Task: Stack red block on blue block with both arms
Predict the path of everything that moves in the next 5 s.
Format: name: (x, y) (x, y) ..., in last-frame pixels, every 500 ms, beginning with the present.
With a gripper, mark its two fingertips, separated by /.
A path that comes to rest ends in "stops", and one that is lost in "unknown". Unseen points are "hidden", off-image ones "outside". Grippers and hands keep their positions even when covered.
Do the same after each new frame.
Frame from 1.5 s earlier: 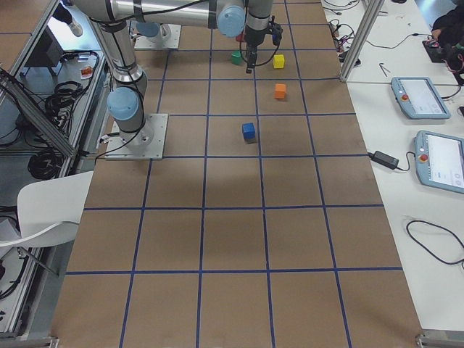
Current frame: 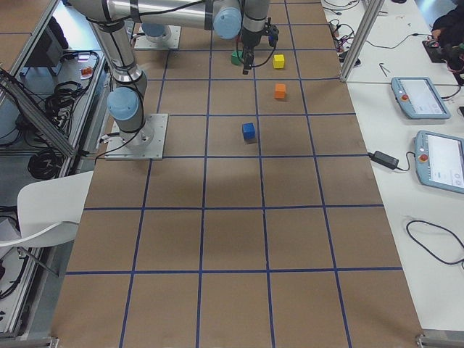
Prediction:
red block: hidden hidden hidden hidden (258, 49) (255, 62) (252, 73) stops
left gripper: (241, 38)/(241, 32) (245, 38)/(245, 32) (249, 38)/(249, 32) (254, 39)/(254, 33) (258, 51)/(258, 45) (255, 64)/(255, 58) (252, 75)/(252, 69) (253, 66)/(253, 59) (257, 49)/(257, 41) (254, 36)/(254, 28) (250, 23)/(250, 15)

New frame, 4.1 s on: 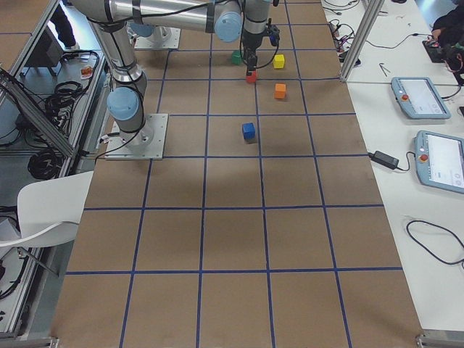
left gripper: (257, 46)/(257, 38) (254, 33)/(254, 26) (250, 21)/(250, 14) (248, 17)/(248, 10) outside outside outside outside outside outside outside
right gripper: (249, 75)/(250, 67) (250, 73)/(251, 65) (251, 72)/(251, 64) (248, 71)/(249, 64) (249, 74)/(249, 66) (249, 76)/(250, 69) (249, 78)/(250, 71) (250, 78)/(251, 72) (253, 77)/(255, 72) (254, 81)/(257, 75) (255, 85)/(258, 79)

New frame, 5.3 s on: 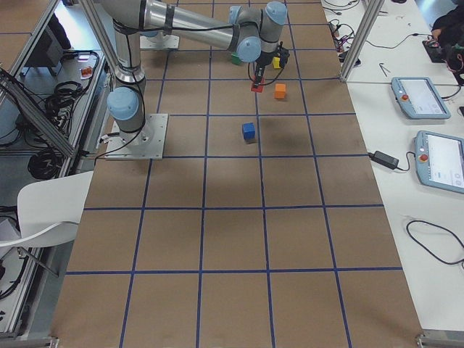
red block: (257, 86) (258, 95) (258, 105) (257, 110) (256, 115) (254, 120) (252, 123) stops
right gripper: (255, 88)/(259, 82) (257, 98)/(258, 92) (259, 107)/(257, 101) (258, 112)/(256, 106) (257, 118)/(254, 111) (256, 123)/(253, 116) (253, 125)/(250, 119) (252, 128)/(248, 120) (254, 125)/(249, 116) (258, 117)/(253, 108) (258, 105)/(254, 96)

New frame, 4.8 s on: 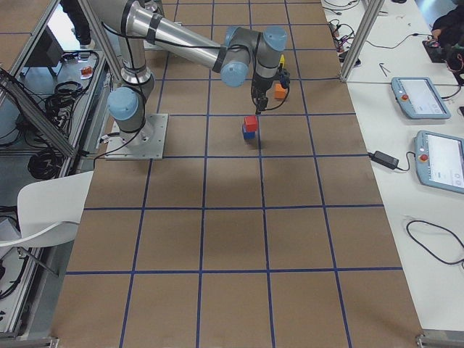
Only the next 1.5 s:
right gripper: (260, 113)/(255, 104) (256, 97)/(254, 88) (252, 81)/(252, 73) (249, 70)/(251, 62)

